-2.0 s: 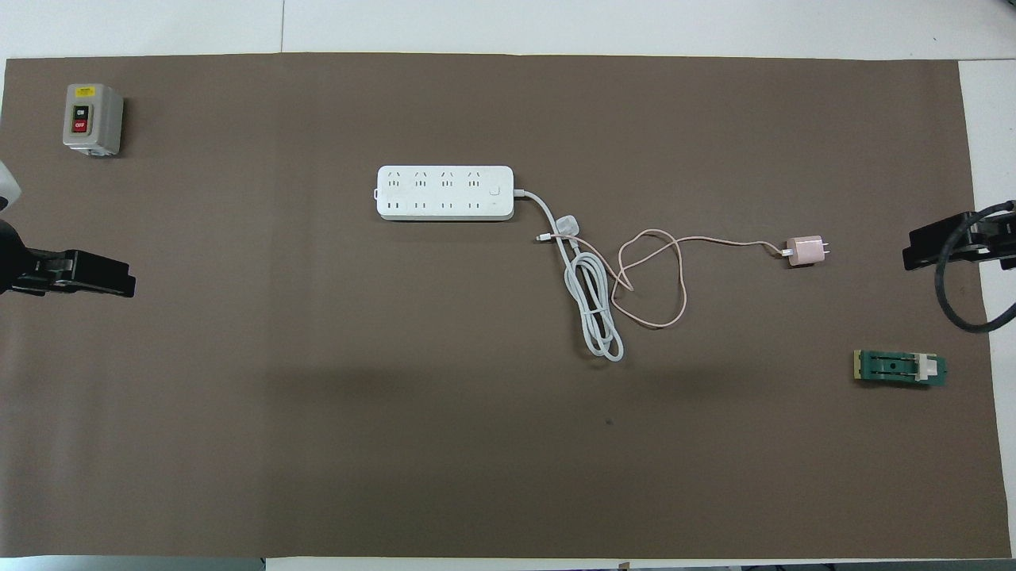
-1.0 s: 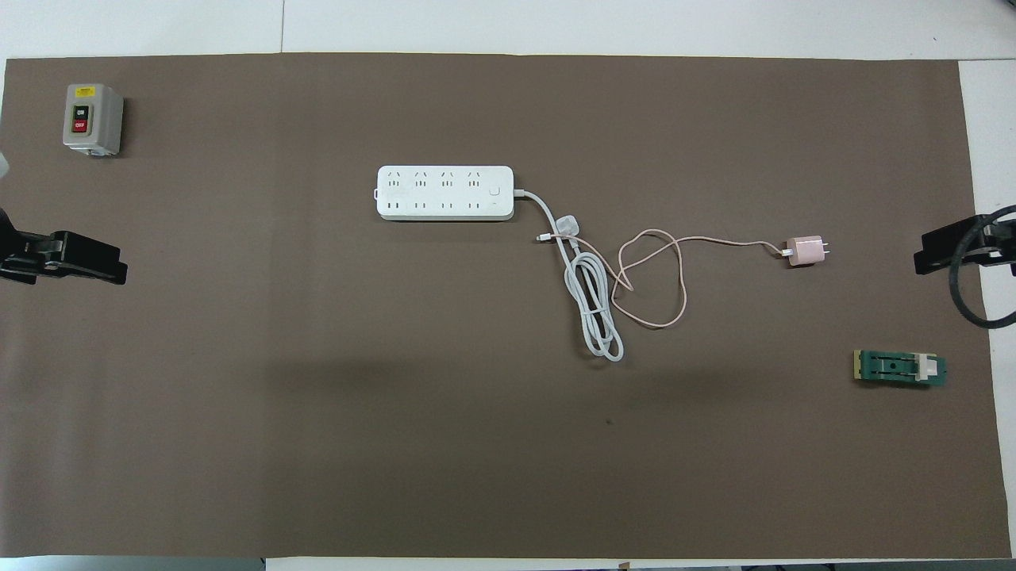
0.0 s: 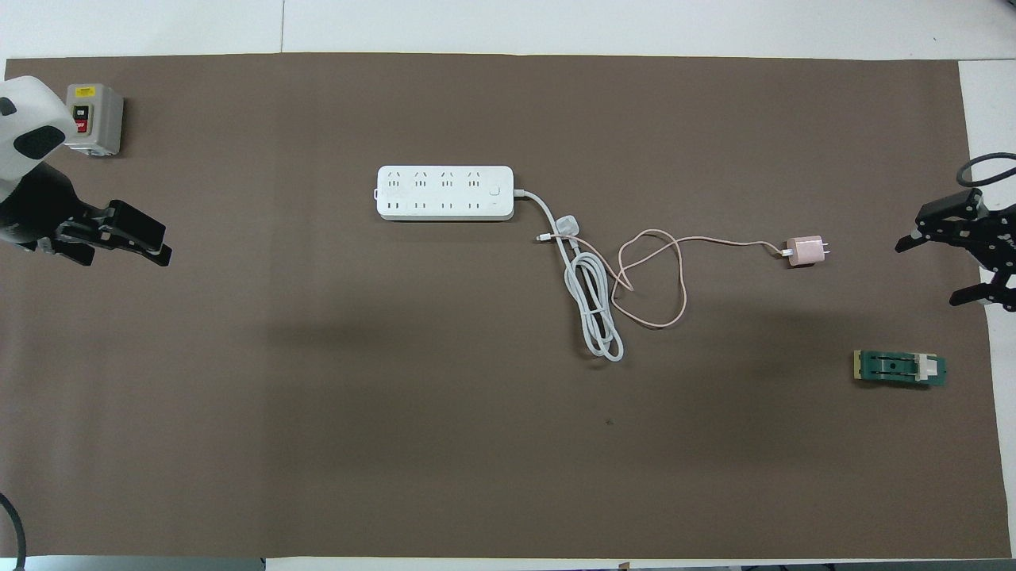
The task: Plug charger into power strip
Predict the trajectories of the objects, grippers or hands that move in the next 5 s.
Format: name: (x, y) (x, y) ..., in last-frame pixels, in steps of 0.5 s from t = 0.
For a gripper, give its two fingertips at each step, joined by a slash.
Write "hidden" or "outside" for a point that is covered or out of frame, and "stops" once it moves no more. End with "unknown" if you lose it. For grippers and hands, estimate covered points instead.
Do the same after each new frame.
pink charger with cable: (805, 251) (805, 251) (805, 251) (805, 251) (805, 251) (805, 250) (798, 246) (750, 232) (663, 210) (570, 208) (482, 229)
robot's left gripper: (178, 254)/(110, 256) (257, 225)/(216, 241) (292, 160)/(285, 192) (353, 138)/(364, 165) (375, 203)/(389, 216) (401, 242)/(411, 261) (422, 247)/(429, 269) (434, 249)/(440, 269) (428, 250)/(435, 266) (418, 248)/(428, 263) (418, 249)/(428, 263)
robot's right gripper: (934, 292)/(891, 239) (867, 280)/(844, 224) (839, 276)/(825, 221) (822, 278)/(810, 225) (813, 278)/(801, 226) (806, 269)/(799, 234) (801, 263)/(795, 235) (747, 240)/(738, 210) (666, 225)/(658, 193) (558, 219)/(553, 184) (460, 253)/(454, 217)

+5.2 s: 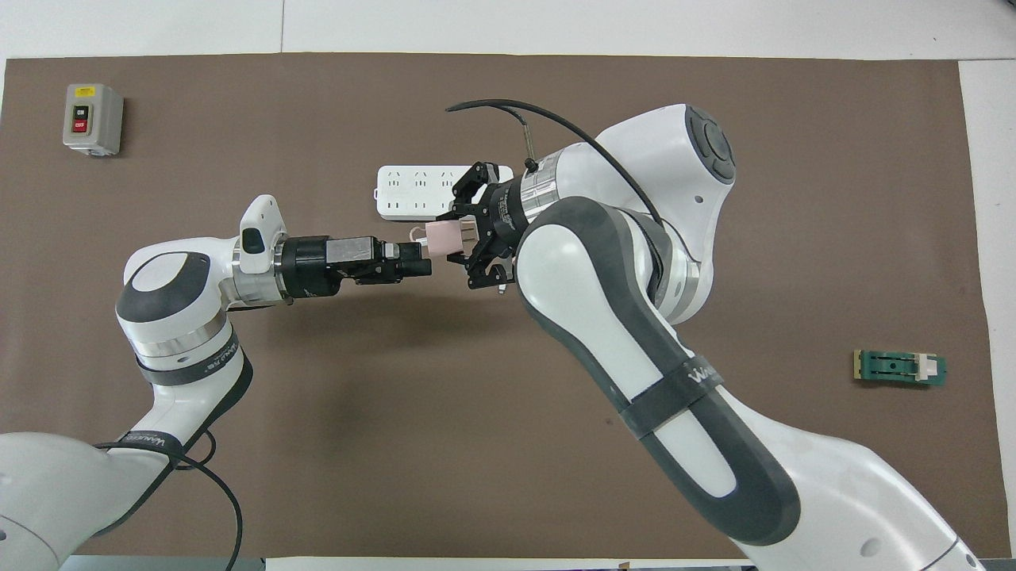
pink charger with cable: (444, 238) (436, 238) (437, 238) (438, 236) (435, 235) (424, 228) (413, 222) (327, 224) (220, 242) (153, 240) (106, 236)
robot's left gripper: (419, 249)/(428, 264) (419, 247)/(429, 262) (420, 235)/(430, 250) (424, 226)/(435, 241) (436, 231)/(443, 240) (438, 233)/(442, 238) (417, 223)/(420, 228) (329, 225)/(325, 231) (213, 249)/(202, 251) (175, 249)/(160, 250) (109, 238)/(91, 239)
robot's right gripper: (444, 260)/(437, 224) (445, 257)/(439, 221) (446, 254)/(440, 218) (446, 255)/(440, 219) (446, 255)/(440, 219) (444, 253)/(440, 217) (456, 254)/(458, 189) (538, 213)/(544, 146) (641, 217)/(635, 148) (749, 233)/(715, 171) (879, 242)/(815, 208)

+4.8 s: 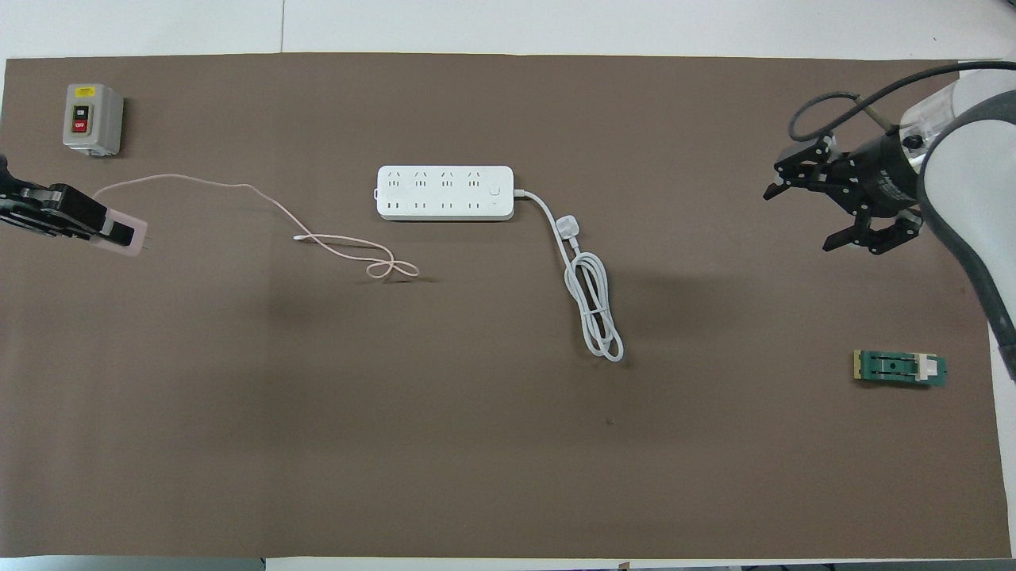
pink charger with cable: (121, 233) (82, 242) (22, 252) (17, 249) (52, 241) (162, 216) (266, 192) (329, 177) (367, 178) (382, 188) (384, 191)
robot's left gripper: (126, 237)/(111, 239) (87, 246)/(68, 246) (26, 257)/(3, 259) (23, 248)/outside (70, 235)/(46, 251) (175, 209)/(158, 228) (291, 178)/(282, 198) (350, 162)/(346, 183) (372, 170)/(369, 189) (383, 179)/(381, 198) (385, 181)/(383, 199)
robot's right gripper: (826, 241)/(771, 195) (953, 239)/(877, 225) outside/(944, 244) outside/(942, 263) stops

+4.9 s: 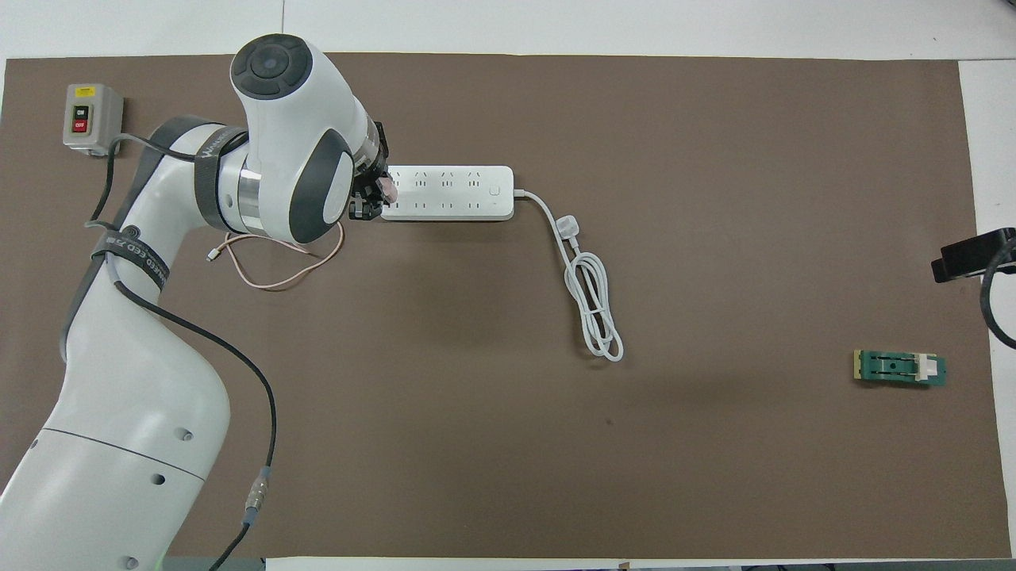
robot's left gripper: (385, 180)/(383, 199) (386, 184)/(384, 203) (396, 191)/(393, 209) (392, 189)/(389, 207) (392, 189)/(390, 208) (394, 191)/(392, 209) (394, 191)/(392, 209) (395, 193)/(393, 211) (396, 193)/(394, 212) (393, 185)/(389, 216) (306, 119)/(303, 177)

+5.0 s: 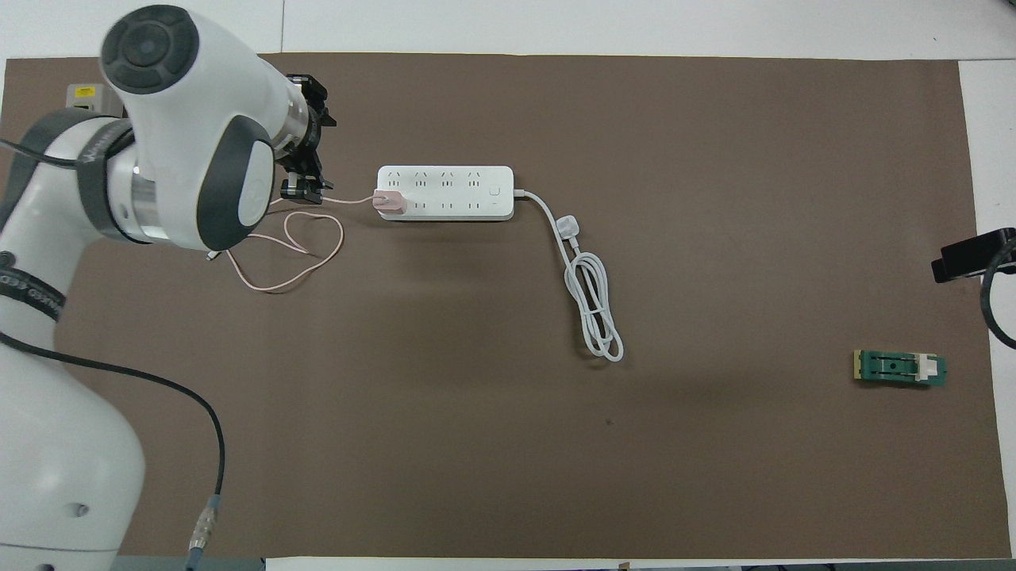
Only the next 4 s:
robot's left gripper: (303, 118)/(301, 176) (188, 126)/(151, 190) (81, 163)/(17, 216) (37, 216)/outside (44, 218)/outside (60, 237)/outside (89, 258)/(4, 281) (88, 265)/outside (90, 264)/(0, 267)

